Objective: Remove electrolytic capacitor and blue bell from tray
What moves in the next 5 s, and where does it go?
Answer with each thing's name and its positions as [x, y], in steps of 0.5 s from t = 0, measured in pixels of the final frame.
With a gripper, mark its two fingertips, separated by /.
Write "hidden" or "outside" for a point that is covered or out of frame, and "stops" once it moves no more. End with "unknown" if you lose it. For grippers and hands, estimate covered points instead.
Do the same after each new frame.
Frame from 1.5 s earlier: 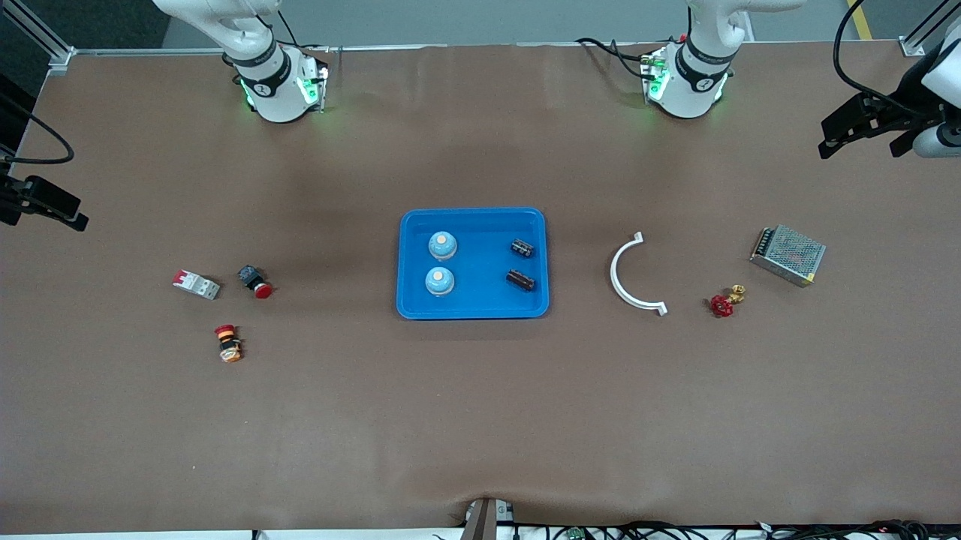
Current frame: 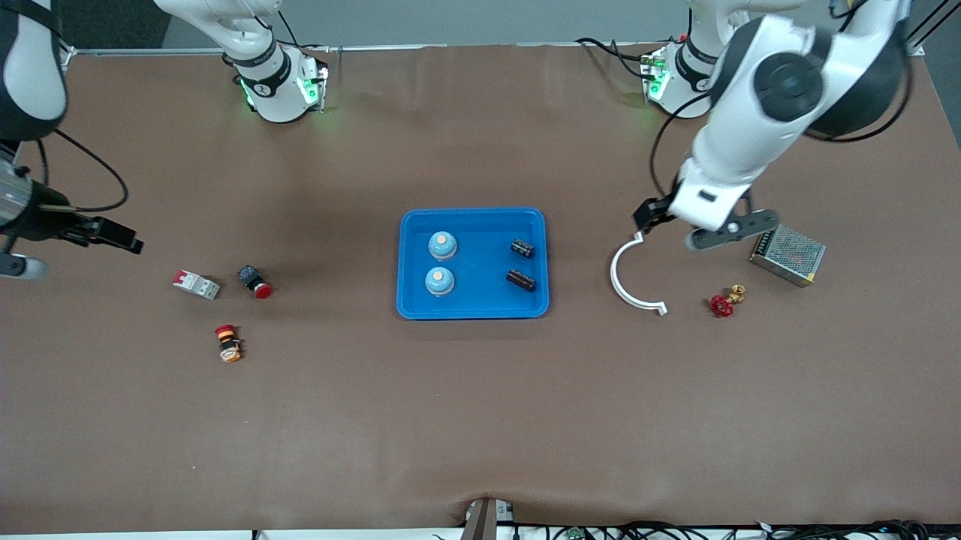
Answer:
blue bell: [441, 243] [441, 243] [441, 243] [441, 243] [441, 243] [441, 243] [441, 243] [432, 245] [392, 251] [318, 258] [242, 255]
robot's left gripper: [645, 230]/[692, 216] [571, 255]/[603, 230] [536, 261]/[553, 231] [520, 260]/[532, 233] [517, 257]/[527, 235] [523, 253]/[529, 240] [569, 259]/[576, 246] [647, 272]/[656, 259] [689, 275]/[698, 263] [670, 276]/[678, 265] [664, 277]/[679, 259]
robot's right gripper: [92, 242]/[140, 249] [212, 244]/[255, 254] [315, 233]/[354, 249] [389, 230]/[422, 247] [413, 232]/[444, 250] [424, 243]/[454, 261] [429, 240]/[457, 258] [433, 242]/[455, 255] [392, 241]/[420, 250] [303, 260]/[334, 262] [224, 252]/[256, 250]

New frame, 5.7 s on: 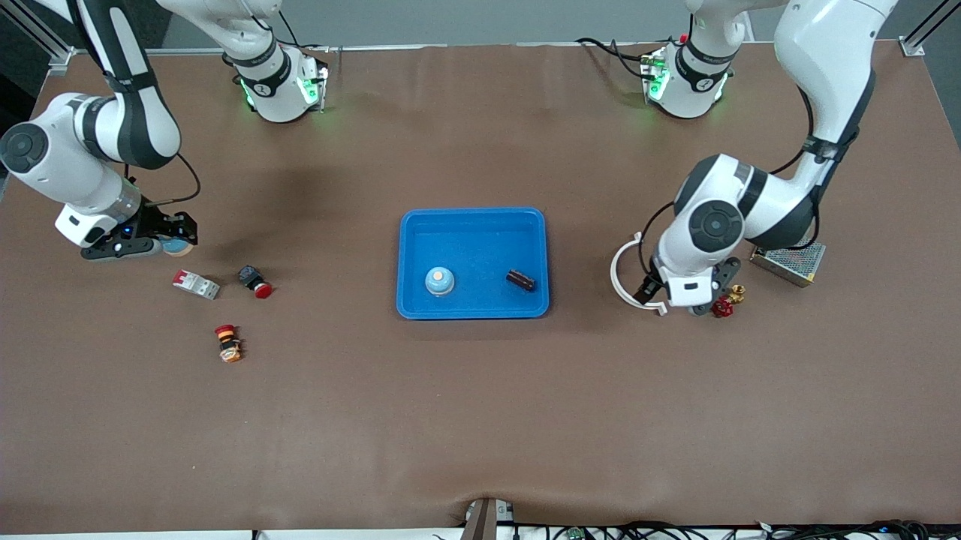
blue bell: [176, 243] [201, 247] [212, 252] stops
robot's left gripper: [643, 293]/[667, 260] [580, 292]/[600, 257] [523, 287]/[541, 253] [514, 290]/[530, 260] [512, 289]/[524, 264] [515, 284]/[521, 271] [522, 290]/[527, 279] [582, 314]/[588, 302] [635, 328]/[641, 317] [647, 337]/[653, 326] [656, 342]/[661, 331]
robot's right gripper: [164, 245]/[193, 241] [187, 251]/[215, 247] [198, 257]/[224, 253] [196, 256]/[226, 252] [184, 253]/[222, 249] [216, 243]/[255, 249] [308, 240]/[339, 259] [400, 247]/[426, 272] [425, 268]/[449, 294] [428, 269]/[453, 294] [435, 271]/[453, 289]

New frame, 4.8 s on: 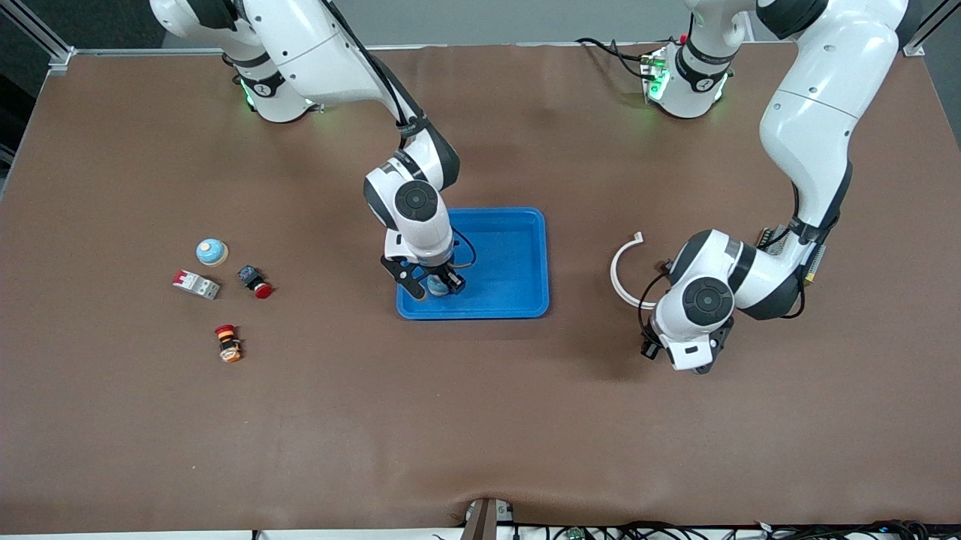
blue bell: [438, 280] [411, 287] [383, 293] [318, 303] [223, 318] [147, 325] [140, 326] [160, 330] [181, 334] stops
robot's left gripper: [651, 339]/[657, 328] [656, 347]/[664, 331] [662, 371]/[680, 334] [695, 356]/[728, 323] [729, 322]/[774, 295] [771, 283]/[825, 261] [829, 212]/[895, 199] [821, 190]/[889, 183] [810, 188]/[876, 182] stops
robot's right gripper: [435, 272]/[453, 289] [432, 270]/[450, 288] [402, 276]/[424, 293] [301, 294]/[330, 305] [211, 311]/[243, 315] [137, 323]/[169, 321] [129, 323]/[159, 321] [157, 331]/[185, 329] [169, 334]/[197, 332] stops

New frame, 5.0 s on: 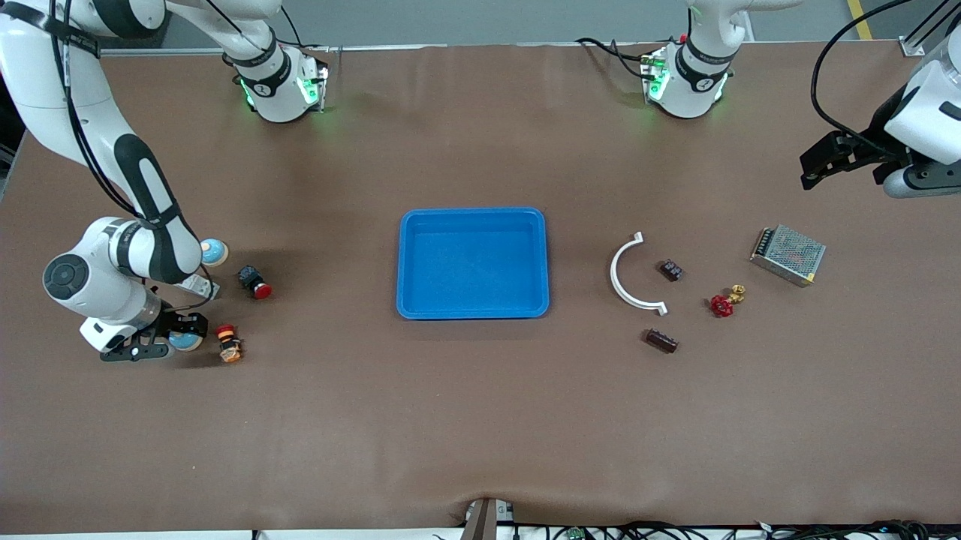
robot's right gripper: [172, 336]/[201, 333] [167, 337]/[207, 334] [135, 333]/[178, 329] [119, 331]/[164, 326] [59, 282]/[115, 280] [47, 251]/[107, 251] [35, 241]/[97, 241] [37, 239]/[99, 239] [38, 239]/[100, 239] [30, 236]/[93, 236] [15, 207]/[79, 212]

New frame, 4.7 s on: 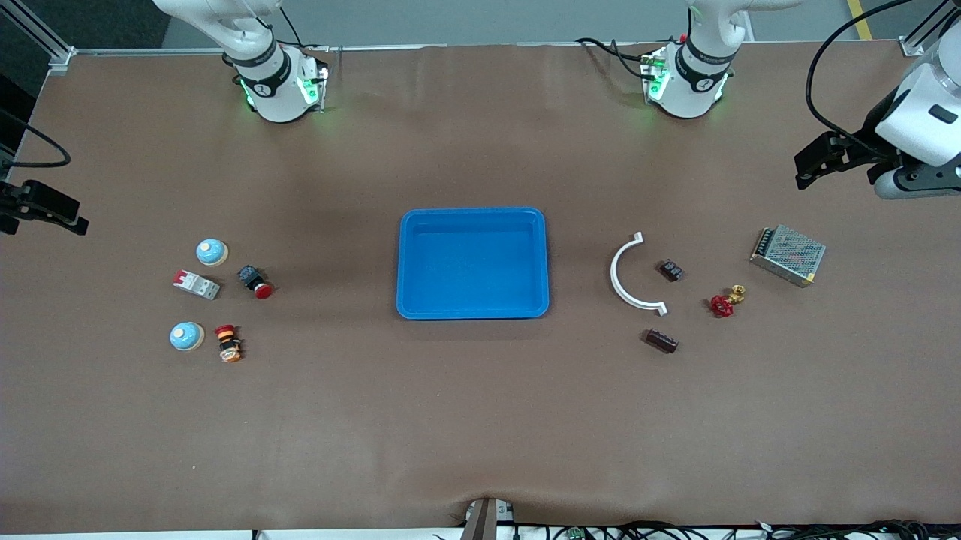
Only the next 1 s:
robot's right gripper: [20, 228]/[84, 229] [3, 184]/[68, 190] [2, 176]/[67, 182]

